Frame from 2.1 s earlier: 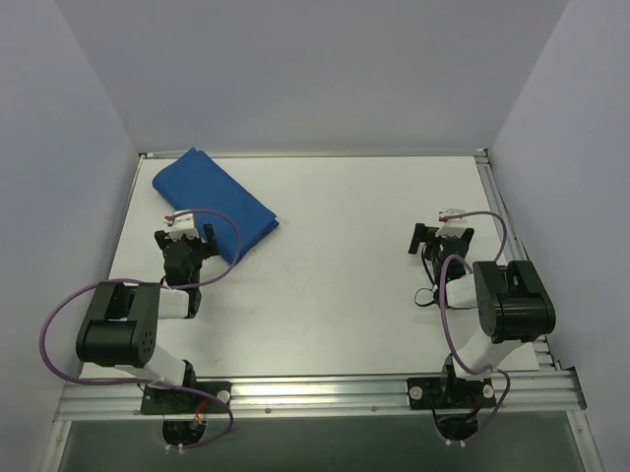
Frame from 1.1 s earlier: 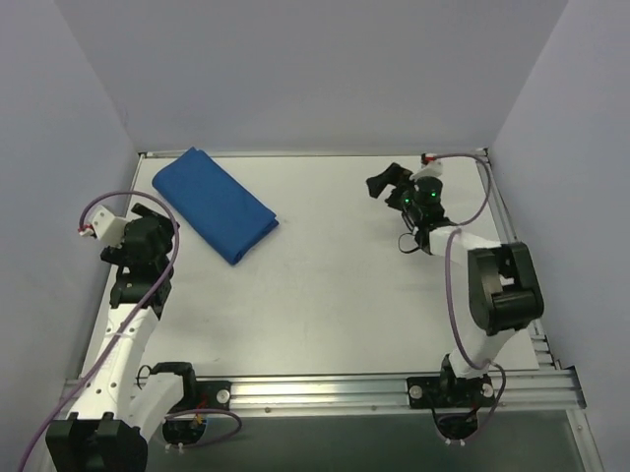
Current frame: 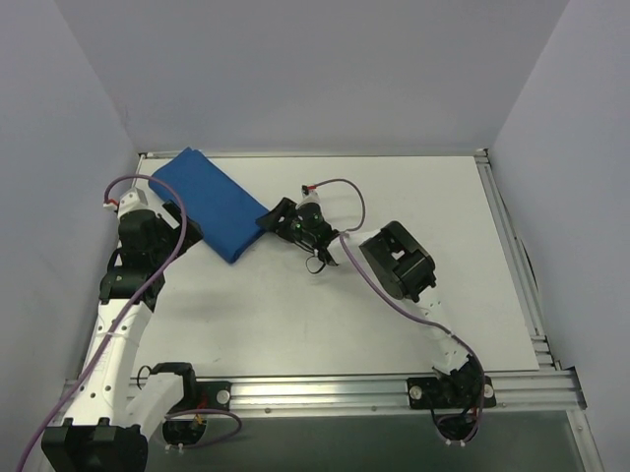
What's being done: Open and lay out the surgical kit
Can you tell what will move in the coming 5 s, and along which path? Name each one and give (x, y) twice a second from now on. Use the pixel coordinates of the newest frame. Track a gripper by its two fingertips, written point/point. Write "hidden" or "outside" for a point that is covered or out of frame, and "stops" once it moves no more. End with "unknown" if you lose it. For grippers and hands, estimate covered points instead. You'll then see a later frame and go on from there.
blue surgical kit wrap: (212, 205) (214, 206) (241, 218) (248, 222) (248, 222) (248, 222) (247, 222) (247, 221) (247, 221) (246, 224) (235, 239)
robot's left gripper: (170, 244)/(197, 224) (172, 245)/(200, 225) (177, 247)/(204, 228) (185, 250)/(213, 232) (188, 253)/(216, 235) (192, 253)/(220, 237) (192, 251)/(220, 234) (194, 251)/(222, 235) (196, 249)/(224, 233) (195, 249)/(224, 233) (162, 260)/(188, 234)
robot's right gripper: (256, 223)/(266, 227) (262, 226)/(265, 227) (294, 234)/(297, 236) (296, 235)/(316, 241) (297, 222)/(316, 222) (301, 234)/(317, 235) (300, 233)/(313, 233) (303, 231)/(317, 230) (305, 225)/(311, 224) (285, 231)/(285, 231) (227, 283)/(228, 282)

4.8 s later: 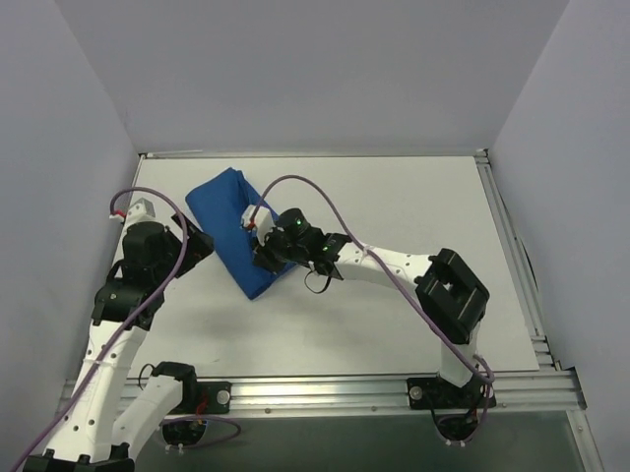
blue surgical kit wrap: (240, 233) (225, 251) (222, 260) (222, 260) (222, 260) (222, 260) (222, 260) (226, 253) (227, 249) (228, 246) (239, 243)
robot's left gripper: (182, 257)/(210, 237) (138, 258)/(162, 228) (155, 263)/(175, 241) (182, 261)/(198, 247) (183, 265)/(209, 242) (184, 266)/(210, 243) (185, 265)/(212, 243) (186, 265)/(212, 243) (195, 265)/(218, 245) (243, 269)/(243, 269) (251, 283)/(251, 283)
robot's right gripper: (251, 262)/(252, 261) (205, 328)/(208, 314) (241, 291)/(253, 281) (250, 297)/(265, 286) (242, 313)/(258, 298) (243, 297)/(255, 285) (251, 288)/(252, 286) (265, 249)/(266, 248) (276, 202)/(277, 201) (275, 192)/(276, 192) (288, 181)/(289, 181)

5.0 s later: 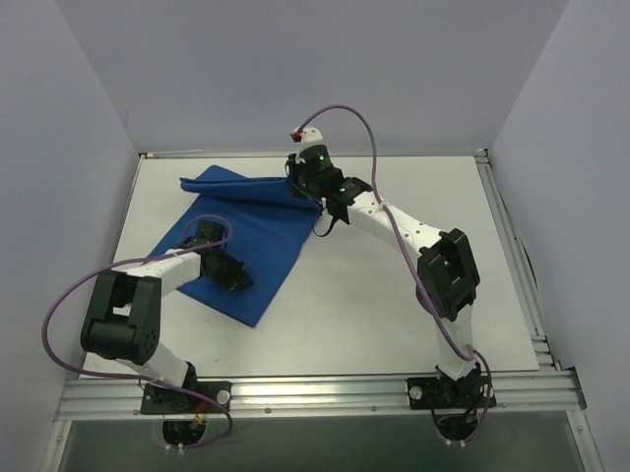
blue surgical kit wrap: (239, 243) (248, 231) (254, 236) stops
robot's left gripper: (251, 283)/(251, 283) (245, 290)/(245, 290) (234, 298)/(239, 290) (177, 250)/(199, 226) (142, 273)/(159, 251) (140, 263)/(154, 247) (140, 260)/(152, 244) (144, 257)/(153, 246) (151, 247)/(152, 245) (168, 228)/(170, 226) (188, 223)/(190, 221)
robot's right gripper: (289, 180)/(290, 180) (331, 163)/(332, 163) (353, 166)/(374, 167) (322, 210)/(336, 212) (317, 218)/(330, 223) (323, 208)/(335, 213) (322, 209)/(333, 214) (321, 209)/(332, 213) (320, 209)/(332, 213) (318, 208)/(330, 211) (313, 211)/(329, 212)

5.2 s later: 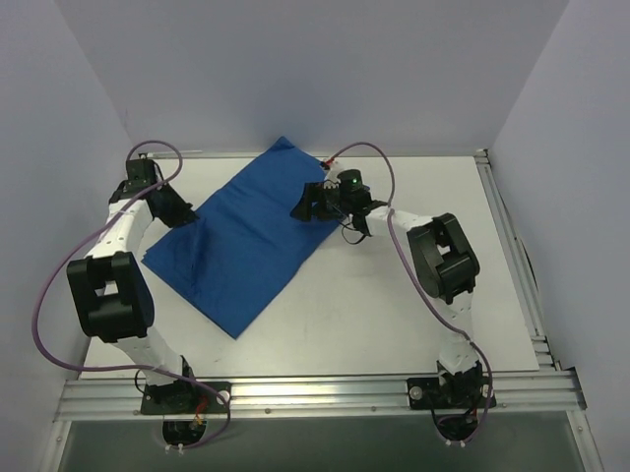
robot's left gripper: (196, 218)/(198, 216) (207, 213)/(208, 211) (213, 213)/(214, 211) (215, 213)/(217, 211) (218, 215)/(219, 213) (198, 218)/(210, 199) (153, 233)/(164, 210) (150, 250)/(160, 226) (159, 253)/(165, 236) (182, 257)/(185, 248) (179, 261)/(187, 239)
robot's right gripper: (291, 214)/(306, 212) (234, 231)/(248, 221) (211, 240)/(226, 228) (203, 237)/(219, 228) (208, 232)/(214, 229) (221, 234)/(222, 234) (233, 224)/(233, 223) (236, 219)/(237, 219) (246, 221)/(247, 221) (248, 204)/(248, 204) (255, 214)/(255, 214)

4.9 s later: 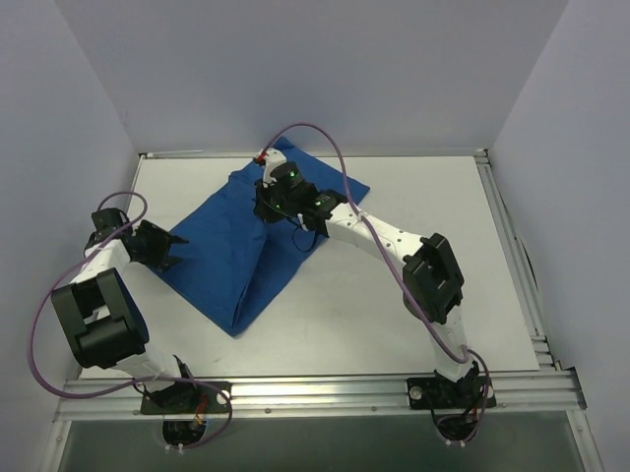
robot's left gripper: (181, 259)/(187, 240) (157, 258)/(169, 234) (152, 262)/(161, 245) (152, 261)/(159, 247) (152, 262)/(159, 249) (154, 262)/(158, 253) (160, 254)/(160, 254) (181, 223)/(181, 223) (183, 213)/(183, 213) (179, 219)/(179, 219) (180, 220)/(180, 220)
robot's right gripper: (254, 211)/(254, 211) (252, 218)/(253, 218) (263, 218)/(264, 218) (260, 217)/(261, 217) (259, 219)/(259, 218) (257, 219)/(258, 219) (244, 216)/(245, 216) (225, 217)/(226, 217) (203, 219)/(203, 219) (185, 229)/(190, 224) (179, 242)/(193, 229)

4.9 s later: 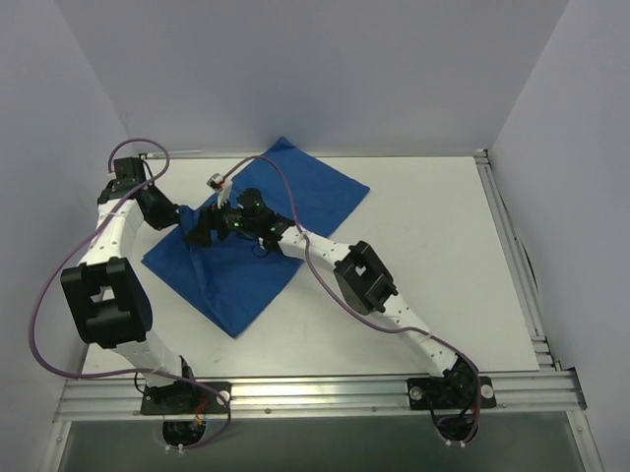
robot's left gripper: (179, 219)/(179, 219) (180, 218)/(180, 218) (186, 216)/(186, 216) (189, 215)/(189, 215) (160, 228)/(170, 214) (180, 247)/(180, 247) (179, 254)/(179, 254) stops
robot's right gripper: (181, 240)/(193, 229) (175, 249)/(190, 233) (176, 237)/(189, 226) (183, 231)/(184, 230) (192, 236)/(192, 236) (196, 226)/(196, 226) (211, 226)/(211, 226) (220, 211)/(221, 211) (241, 205)/(242, 205) (246, 204)/(246, 203) (273, 215)/(274, 214)

